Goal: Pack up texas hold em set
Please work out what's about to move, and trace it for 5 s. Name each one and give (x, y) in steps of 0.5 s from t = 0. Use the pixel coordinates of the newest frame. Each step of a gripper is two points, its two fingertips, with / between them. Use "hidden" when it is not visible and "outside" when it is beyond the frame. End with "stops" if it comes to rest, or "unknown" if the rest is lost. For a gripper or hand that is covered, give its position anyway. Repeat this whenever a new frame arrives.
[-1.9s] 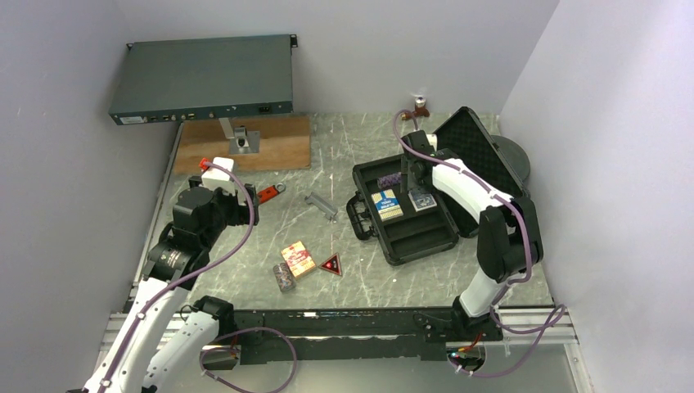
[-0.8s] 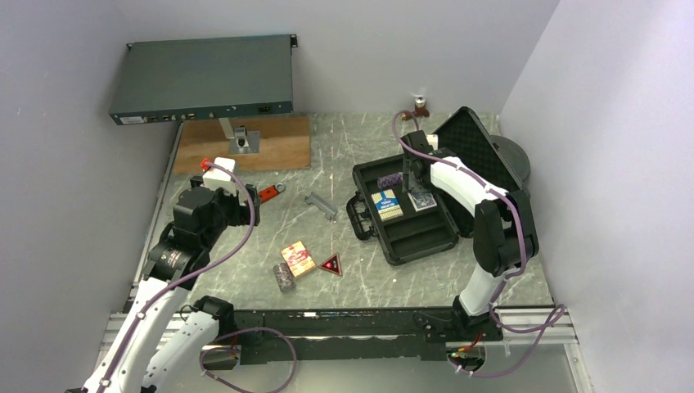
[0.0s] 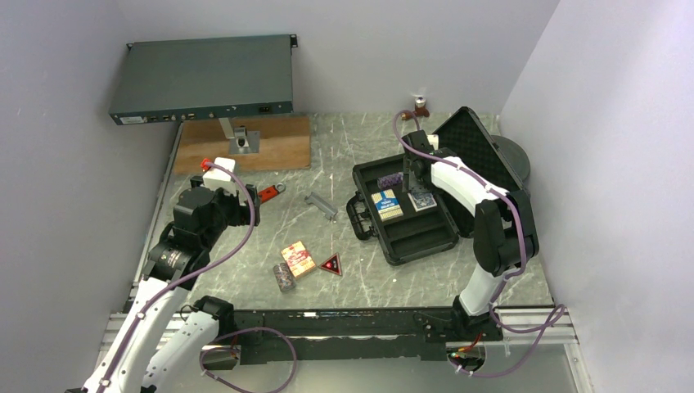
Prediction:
robot's left gripper: (225, 193)/(259, 199) (225, 193)/(259, 199) (226, 193)/(260, 199) (225, 193)/(259, 199) (224, 193)/(258, 198) (217, 193)/(252, 197) (213, 193)/(248, 196) stops
robot's right gripper: (414, 191)/(433, 192) (408, 191)/(438, 193) (390, 183)/(422, 181) (347, 224)/(372, 205) (326, 260)/(338, 229) (326, 276)/(332, 245) (322, 270)/(330, 240) (326, 272)/(335, 243) (328, 272)/(337, 245) (331, 271)/(340, 247) (331, 272)/(338, 251)

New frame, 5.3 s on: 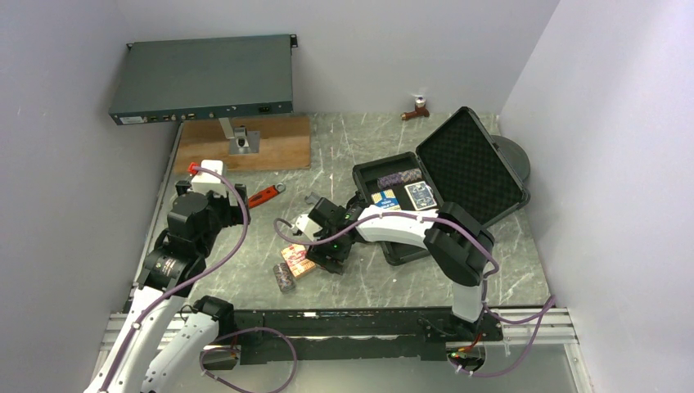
red triangular all-in button: (332, 265) (332, 265) (332, 265) (332, 265) (330, 260) (330, 244) (341, 218) (357, 213) (374, 210) (385, 207) (385, 207)
robot's right gripper: (330, 272)/(337, 252) (330, 272)/(336, 255) (330, 273)/(335, 256) (330, 273)/(336, 257) (330, 266)/(337, 250) (331, 250)/(341, 236) (343, 223)/(356, 211) (371, 208)/(388, 200) (387, 206)/(403, 202) (396, 203)/(397, 203) (388, 198)/(400, 195)

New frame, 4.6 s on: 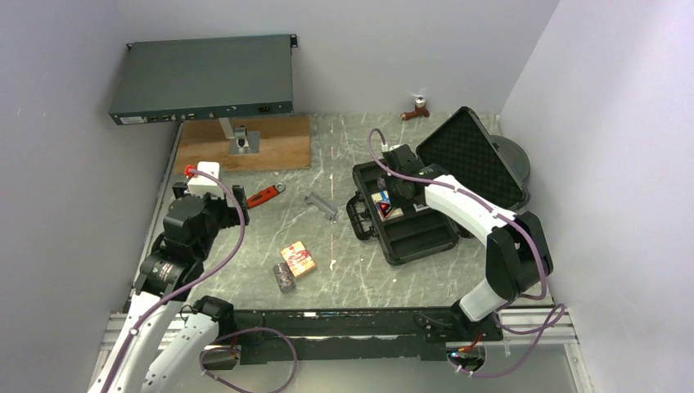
brown poker chip stack: (284, 277) (284, 277) (284, 277) (284, 277) (284, 277) (284, 277) (284, 277) (281, 274) (284, 256) (292, 240) (300, 226)
robot's left gripper: (208, 194)/(244, 196) (208, 194)/(244, 196) (224, 215)/(257, 213) (246, 251)/(274, 244) (260, 275)/(284, 267) (268, 278)/(287, 271) (276, 275)/(288, 270) (272, 272)/(284, 268) (274, 251)/(286, 247) (284, 232)/(295, 228) (292, 224)/(303, 221)
robot's right gripper: (396, 203)/(397, 202) (382, 196)/(396, 192) (356, 201)/(376, 192) (363, 205)/(388, 193) (364, 204)/(390, 192) (364, 204)/(390, 192) (364, 204)/(389, 192) (361, 204)/(386, 191) (342, 219)/(362, 201) (321, 229)/(333, 210) (301, 239)/(312, 223)

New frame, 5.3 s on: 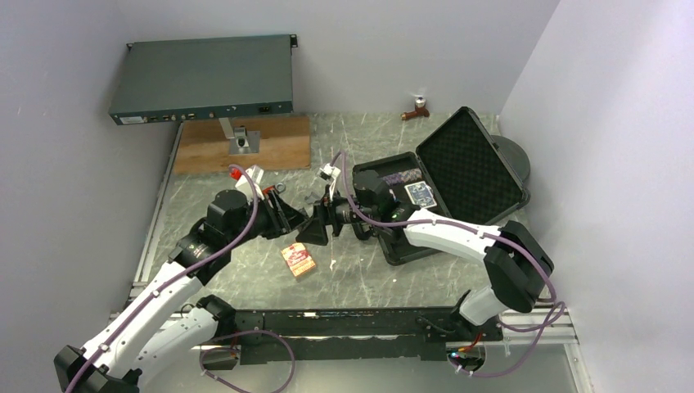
brown poker chip stack: (304, 219) (305, 219) (308, 214) hidden hidden (386, 161) (388, 162) (389, 163) (387, 162) stops
robot's left gripper: (298, 219)/(307, 217) (299, 216)/(308, 213) (265, 204)/(290, 202) (218, 197)/(254, 196) (208, 201)/(246, 202) stops
robot's right gripper: (296, 238)/(305, 224) (296, 234)/(301, 227) (305, 237)/(311, 231) (317, 205)/(328, 202) (344, 160)/(357, 164) (380, 155)/(387, 165) (383, 159)/(389, 169) (384, 157)/(388, 168) (381, 157)/(384, 168) (376, 148)/(381, 167) (377, 152)/(381, 171)

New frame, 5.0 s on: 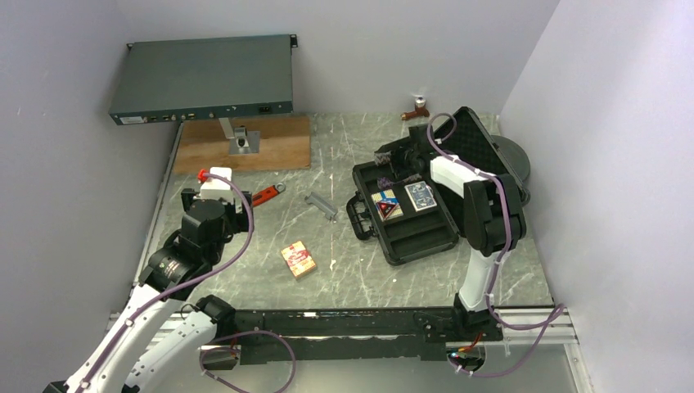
robot's right gripper: (377, 153)/(382, 171) (382, 146)/(387, 163) (383, 131)/(384, 134) (383, 147)/(384, 148) (385, 152)/(386, 153) (378, 128)/(390, 139) (353, 139)/(379, 145) (334, 162)/(362, 156) (308, 190)/(334, 177) (294, 230)/(319, 214) (288, 257)/(314, 241)

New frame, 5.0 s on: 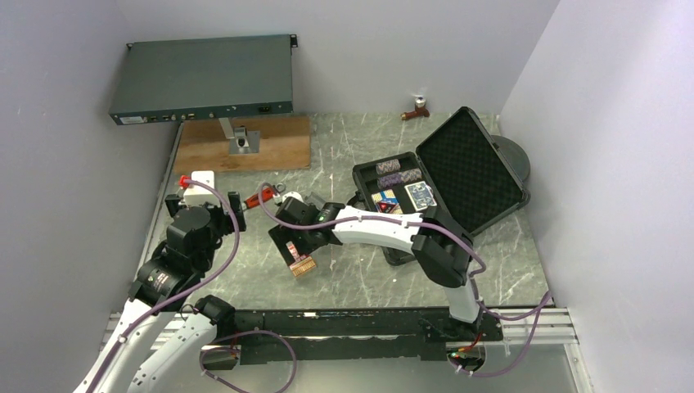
red and yellow card box: (298, 259) (298, 260) (300, 261) (301, 261) (317, 227) (356, 210) (405, 217) (422, 222) (421, 224) (416, 225) (415, 225)
robot's left gripper: (198, 204)/(237, 203) (195, 205)/(234, 202) (186, 211)/(225, 205) stops
robot's right gripper: (288, 258)/(315, 242) (289, 265)/(314, 248) (290, 267)/(311, 253) (292, 266)/(310, 253) (305, 229)/(326, 223) (348, 200)/(370, 205) (408, 203)/(422, 222) (428, 211)/(435, 233) (417, 214)/(427, 232) stops

